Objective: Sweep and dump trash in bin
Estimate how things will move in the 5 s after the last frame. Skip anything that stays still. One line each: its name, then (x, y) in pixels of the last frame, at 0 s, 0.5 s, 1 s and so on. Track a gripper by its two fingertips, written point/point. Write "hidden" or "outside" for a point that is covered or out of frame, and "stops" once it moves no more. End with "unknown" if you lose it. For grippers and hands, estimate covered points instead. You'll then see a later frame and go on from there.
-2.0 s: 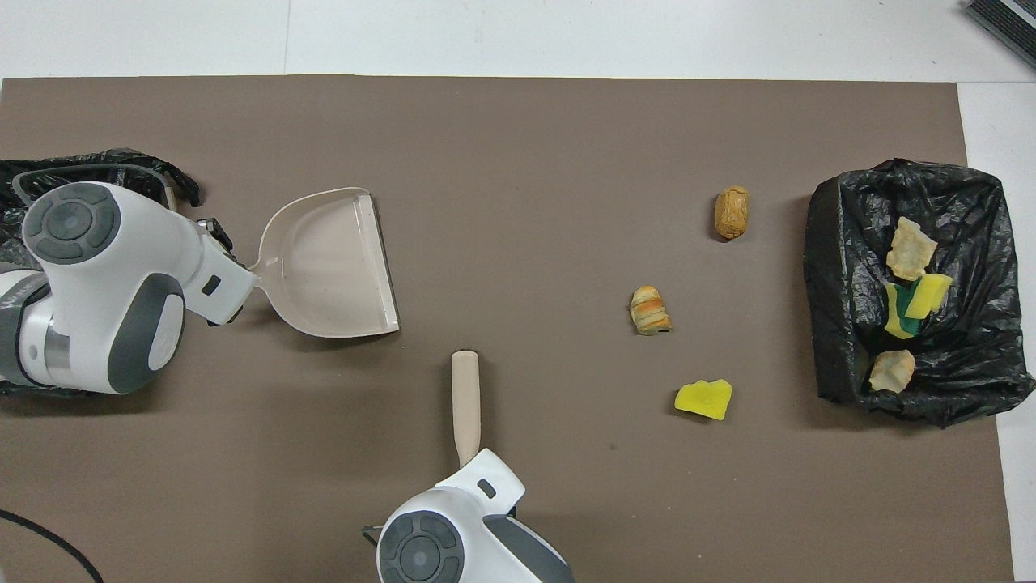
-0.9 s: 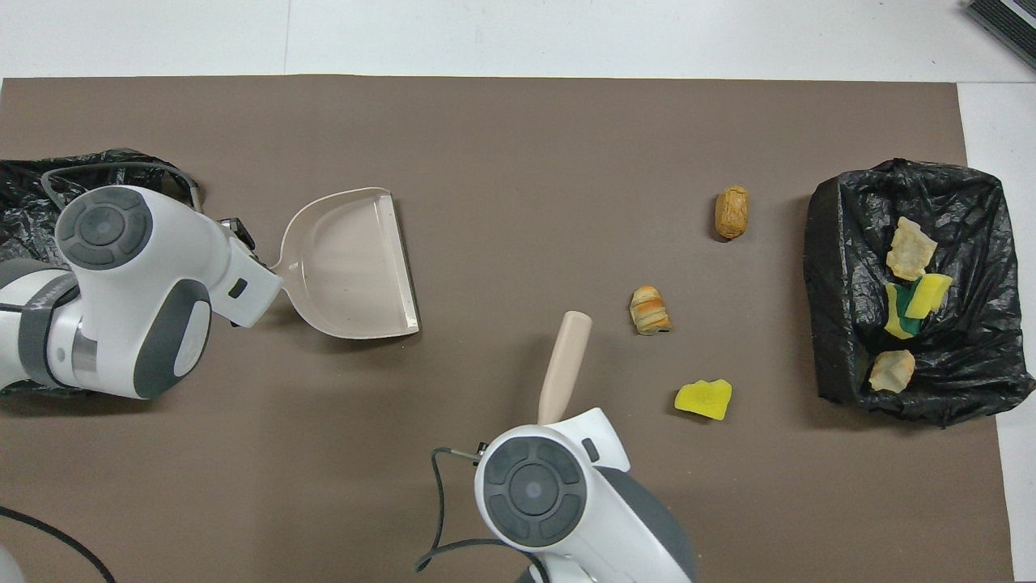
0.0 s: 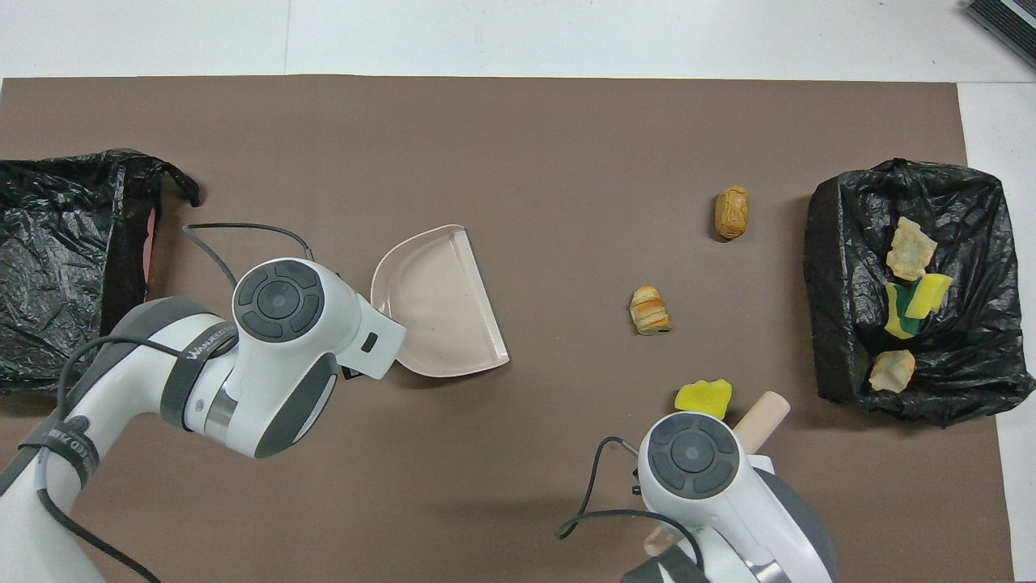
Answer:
beige hand brush: (714, 468) (702, 447) (677, 398) (601, 368) (520, 386) (509, 366) (547, 298) (592, 276) (531, 317) (516, 329) (596, 280)
yellow sponge piece: (704, 398) (695, 389) (665, 340) (575, 313) (479, 334) (448, 346) (460, 335) (465, 335) stops
striped croissant piece: (651, 309) (651, 309) (649, 308) (584, 269) (554, 258) (554, 258) (554, 258) (542, 260) (495, 274) (459, 290) (464, 288)
robot's right gripper: (688, 521)/(674, 508) (679, 496)/(664, 485) (664, 448)/(649, 440) (605, 400)/(589, 397) (533, 444)/(516, 447) (510, 440)/(493, 444) (571, 344)/(554, 348) (629, 315)/(612, 318) (550, 366)/(535, 370) (536, 377)/(520, 382) (618, 328)/(600, 331)

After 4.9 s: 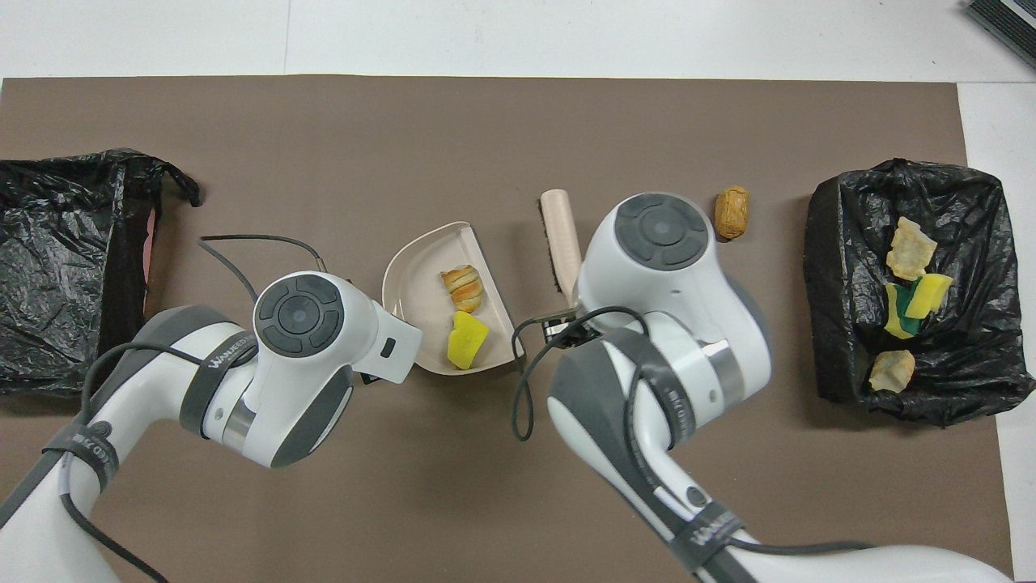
beige dustpan: (431, 309) (437, 311) (437, 311) (437, 311) (437, 311) (437, 311) (431, 307) (394, 297) (321, 283) (170, 274) (36, 266)
beige hand brush: (573, 288) (718, 237) (734, 245) (687, 278) (590, 321) (518, 364) (500, 381) (501, 394) (486, 432) (454, 497) (455, 497)
yellow sponge piece: (466, 340) (473, 340) (473, 340) (473, 340) (472, 340) (459, 343) (450, 337) (429, 319) (367, 300) (231, 280) (76, 277)
striped croissant piece: (463, 288) (468, 288) (468, 288) (468, 288) (466, 288) (440, 295) (412, 298) (378, 293) (304, 288) (161, 284) (5, 279)
brown oval nugget: (732, 212) (732, 212) (701, 215) (651, 221) (544, 248) (471, 275) (447, 285) (413, 277) (338, 259) (191, 244) (32, 236)
robot's left gripper: (369, 340)/(362, 321) (376, 343)/(369, 324) (376, 343)/(369, 324) (376, 343)/(368, 324) (376, 343)/(368, 324) (376, 343)/(368, 324) (373, 342)/(365, 323) (352, 335)/(341, 317) (261, 338)/(245, 323) (134, 342)/(113, 330) outside
robot's right gripper: (595, 339)/(578, 342) (743, 284)/(724, 286) (802, 295)/(784, 296) (732, 316)/(715, 319) (614, 363)/(598, 368) (552, 407)/(536, 414) (544, 426)/(529, 435) (550, 435)/(532, 442) (499, 508)/(481, 510) (464, 562)/(446, 563) (466, 555)/(448, 556)

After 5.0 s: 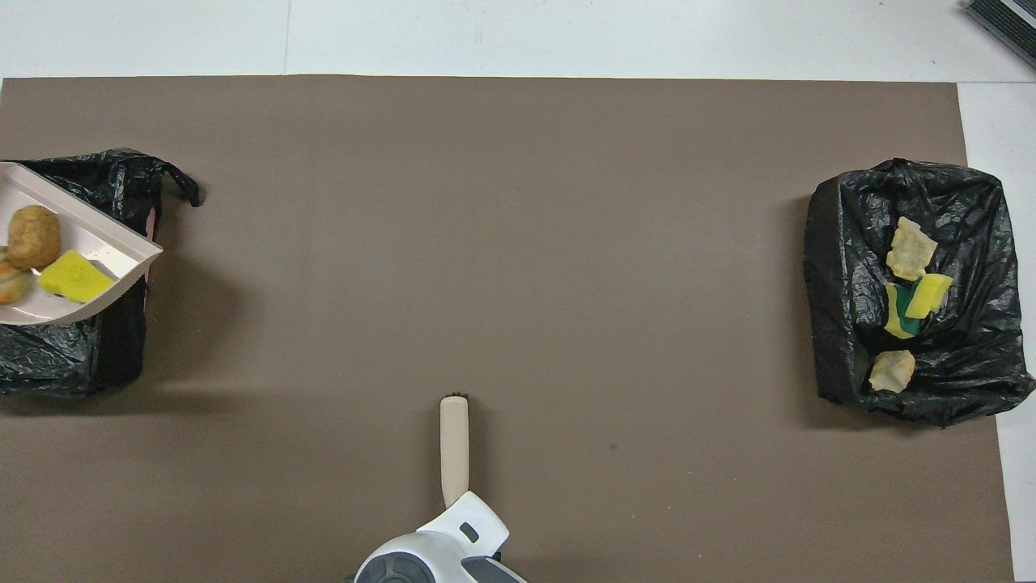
beige dustpan: (36, 266) (1, 267) (2, 288) hidden (9, 264) (94, 195) (292, 213) (435, 238) (474, 267) (476, 275) (476, 279)
yellow sponge piece: (76, 277) (2, 269) hidden hidden hidden hidden hidden hidden hidden hidden hidden
brown oval nugget: (32, 236) hidden (21, 233) (74, 261) stops
robot's left gripper: outside outside outside outside outside outside (253, 249)/(227, 243) (466, 307)/(444, 305) (473, 321)/(452, 318) (473, 328)/(453, 326) (484, 320)/(429, 315)
robot's right gripper: (466, 555)/(448, 556) (466, 552)/(449, 551) (466, 522)/(435, 520) (522, 410)/(466, 395) (686, 298)/(620, 272) (898, 318)/(810, 290) (965, 315)/(866, 293) (987, 285)/(883, 275) stops

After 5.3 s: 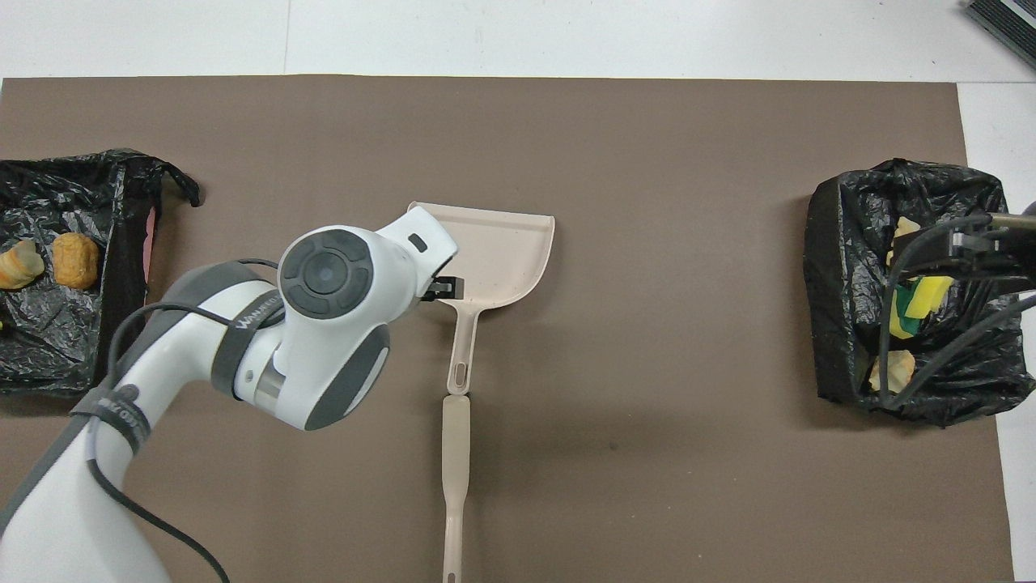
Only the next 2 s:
robot's left gripper: (443, 287)/(380, 285) (276, 289)/(201, 279) (192, 283)/(102, 276) (155, 278)/(57, 274) (155, 285)/(58, 282)

